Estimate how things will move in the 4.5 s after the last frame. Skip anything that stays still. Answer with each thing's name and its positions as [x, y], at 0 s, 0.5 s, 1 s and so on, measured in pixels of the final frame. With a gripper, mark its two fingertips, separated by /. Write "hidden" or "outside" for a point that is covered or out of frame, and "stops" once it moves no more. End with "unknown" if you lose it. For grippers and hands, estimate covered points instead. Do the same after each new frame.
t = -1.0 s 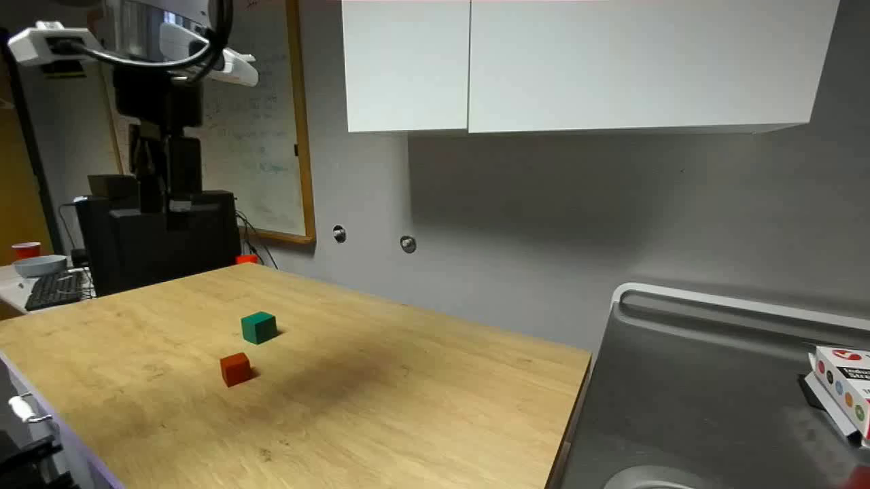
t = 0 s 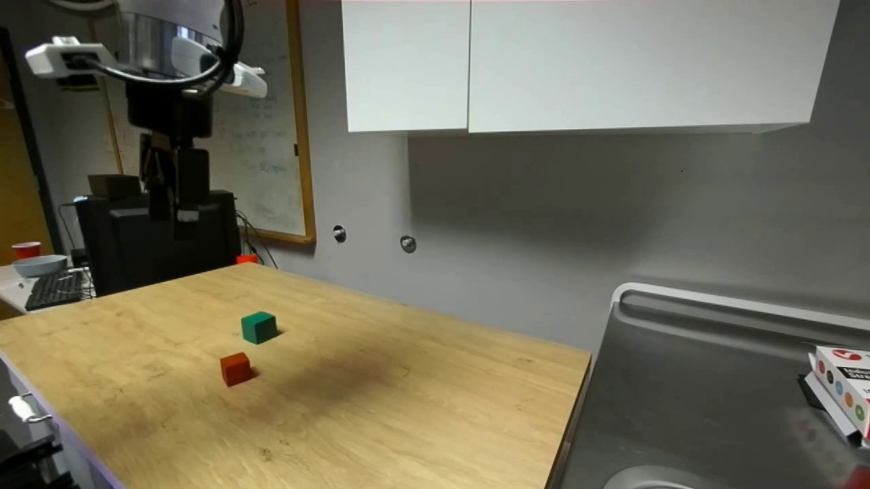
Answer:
red cube: [235, 369] [235, 369] [235, 369] [235, 369] [236, 369] [247, 362] [273, 339] [282, 317] [275, 307] [265, 303]
gripper: [182, 242]/[159, 223] [222, 287]/[201, 265] [216, 337]/[203, 309] [225, 366]/[216, 337] [235, 375]/[227, 349] [236, 373]/[233, 360] [270, 346]/[266, 336] [284, 315]/[279, 307] [274, 303]/[269, 297] [264, 304]/[259, 298]

